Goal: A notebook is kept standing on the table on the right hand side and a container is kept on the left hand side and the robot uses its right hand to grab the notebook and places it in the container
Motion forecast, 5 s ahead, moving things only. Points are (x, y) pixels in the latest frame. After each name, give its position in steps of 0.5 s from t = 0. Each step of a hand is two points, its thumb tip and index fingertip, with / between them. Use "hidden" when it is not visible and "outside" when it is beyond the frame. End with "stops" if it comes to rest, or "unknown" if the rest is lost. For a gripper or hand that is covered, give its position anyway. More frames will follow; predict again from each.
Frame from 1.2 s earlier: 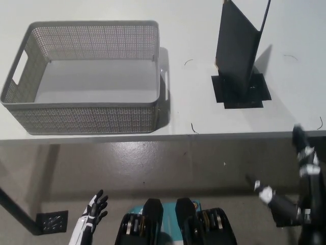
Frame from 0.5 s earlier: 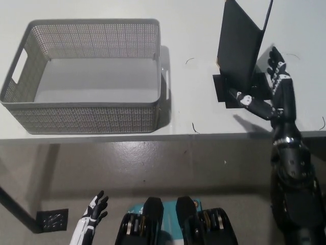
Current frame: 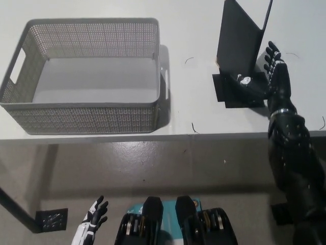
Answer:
black notebook: (240, 45) (242, 45) (240, 36) (212, 17) (159, 18) (140, 44) (150, 48) (158, 47) stops
left robot hand: (97, 210)/(102, 196) (100, 214)/(105, 199) (101, 217)/(107, 202) (103, 218)/(109, 203) (106, 215)/(112, 200) (112, 214)/(118, 199) (118, 216)/(124, 201) (119, 211)/(125, 195) (120, 199)/(126, 184) (119, 189)/(124, 174) (117, 186)/(122, 171)
right robot hand: (232, 75)/(270, 42) (242, 46)/(265, 33) (252, 23)/(265, 24) (256, 14)/(264, 19) outside (135, 9)/(162, 4) (134, 2)/(168, 0) outside (210, 84)/(264, 51) (244, 188)/(284, 142) (234, 206)/(266, 164)

